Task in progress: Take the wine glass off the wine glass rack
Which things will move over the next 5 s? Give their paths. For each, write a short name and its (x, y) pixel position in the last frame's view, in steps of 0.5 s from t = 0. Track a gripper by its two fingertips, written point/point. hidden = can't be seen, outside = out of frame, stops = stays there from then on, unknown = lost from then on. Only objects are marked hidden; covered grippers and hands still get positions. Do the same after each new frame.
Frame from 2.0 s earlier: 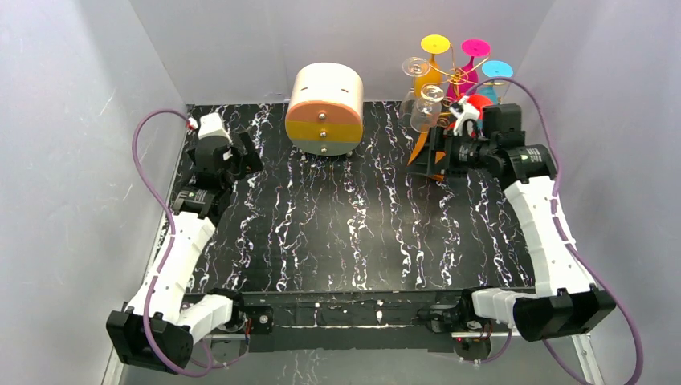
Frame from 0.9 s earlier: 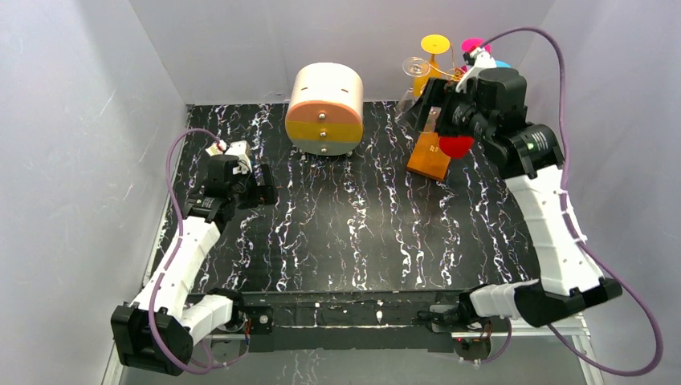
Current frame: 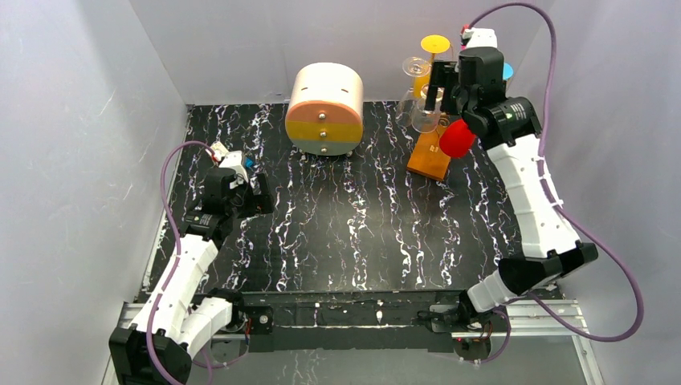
red wine glass: (464, 129) (464, 129) (464, 129) (464, 129) (464, 129) (464, 129) (469, 128) (476, 124) (476, 120) (469, 120) (466, 119)
robot's right gripper: (433, 95)/(467, 97) (500, 100)/(523, 110) (498, 105)/(510, 118) (490, 108)/(496, 119) (485, 110)/(491, 120) (485, 111)/(489, 118) (487, 111)/(489, 115) (489, 107)/(490, 108) (488, 105)/(488, 105) stops

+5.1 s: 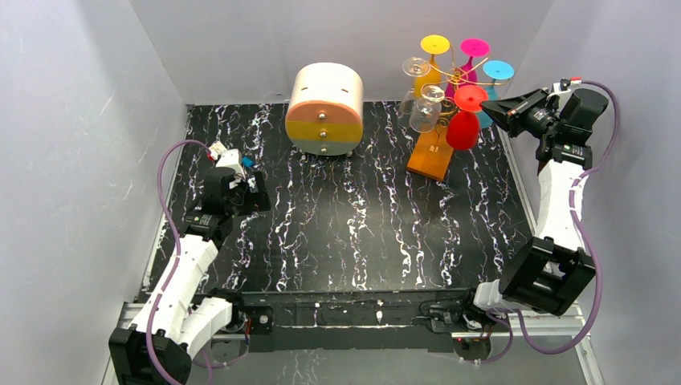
red wine glass: (466, 119) (463, 118) (464, 115) (469, 116) (477, 119) (488, 131) (466, 159) (421, 192) (378, 210) (363, 211) (358, 209)
robot's left gripper: (235, 200)/(267, 195) (235, 200)/(267, 195) (235, 200)/(267, 195) (235, 200)/(267, 195) (233, 200)/(265, 195) (231, 200)/(264, 195) (236, 198)/(268, 192) (265, 202)/(291, 198) (316, 214)/(333, 214) (341, 214)/(348, 214) (348, 213)/(348, 213)
robot's right gripper: (483, 103)/(483, 103) (484, 101)/(484, 101) (486, 96)/(486, 96) (492, 95)/(492, 95) (499, 100)/(499, 100) (514, 109)/(514, 109) (472, 150)/(472, 150) (423, 178)/(423, 178) (376, 206)/(376, 206) (368, 205)/(368, 205) (366, 205)/(366, 205)

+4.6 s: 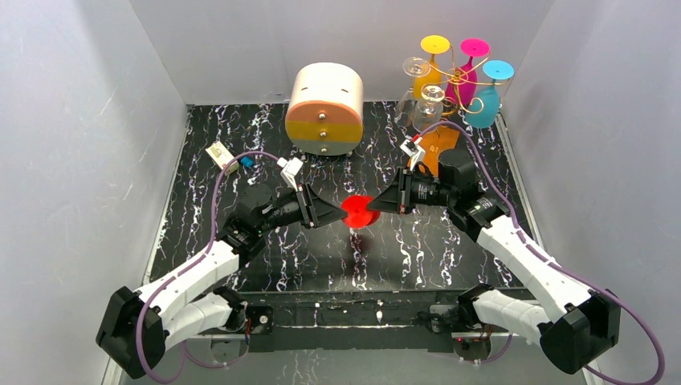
red wine glass: (361, 211) (357, 208) (354, 205) (354, 202) (355, 198) (355, 204) (347, 215) (345, 220) (343, 217) stops
robot's left gripper: (343, 213)/(347, 213) (348, 213)/(348, 213) (346, 212)/(347, 212) (344, 211)/(346, 211) (328, 210)/(344, 215) (302, 198)/(328, 201) (307, 185)/(333, 198) (309, 187)/(337, 199) (299, 171)/(325, 170) (321, 190)/(337, 189) (329, 197)/(334, 198)
robot's right gripper: (367, 205)/(367, 205) (365, 205)/(366, 205) (358, 219)/(359, 218) (356, 219)/(356, 219) (357, 219)/(357, 219) (361, 237)/(361, 237) (362, 253)/(362, 253) (361, 248)/(361, 248) (361, 246)/(361, 246) stops

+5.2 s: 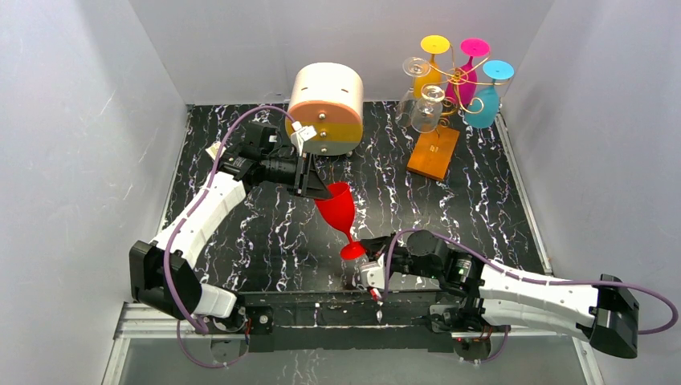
red wine glass: (339, 216) (336, 216) (336, 218) (333, 212) (318, 200) (298, 188) (285, 181) (280, 179) stops
robot's left gripper: (330, 198)/(333, 198) (328, 198)/(329, 199) (328, 200)/(329, 200) (324, 194)/(324, 194) (307, 184)/(308, 184) (271, 171)/(272, 171) (263, 172)/(264, 172) (262, 168)/(263, 168) (259, 169)/(262, 168) (259, 165)/(265, 164) (253, 164)/(267, 161)
robot's right gripper: (360, 242)/(360, 242) (360, 241)/(360, 241) (360, 244)/(360, 239) (361, 244)/(361, 235) (362, 243)/(363, 229) (355, 237)/(366, 212) (340, 232)/(364, 218) (362, 222)/(389, 220) (384, 214)/(411, 222) (388, 212)/(415, 222) (391, 211)/(418, 219)

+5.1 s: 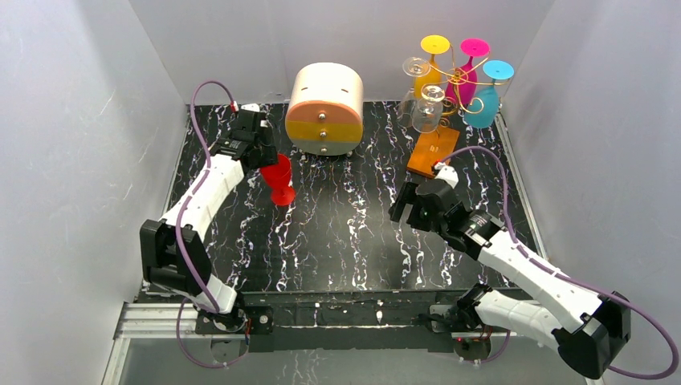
robot's left gripper: (248, 163)/(268, 159) (228, 162)/(262, 154) (231, 178)/(265, 170) (234, 185)/(268, 177) stops
robot's right gripper: (392, 210)/(420, 217) (397, 183)/(425, 192) (414, 117)/(438, 122) (442, 89)/(459, 96) (438, 91)/(452, 97) (434, 90)/(446, 95) (437, 88)/(444, 91) (437, 87)/(443, 90) (437, 88)/(445, 91) (435, 91)/(442, 95) (440, 89)/(442, 90)

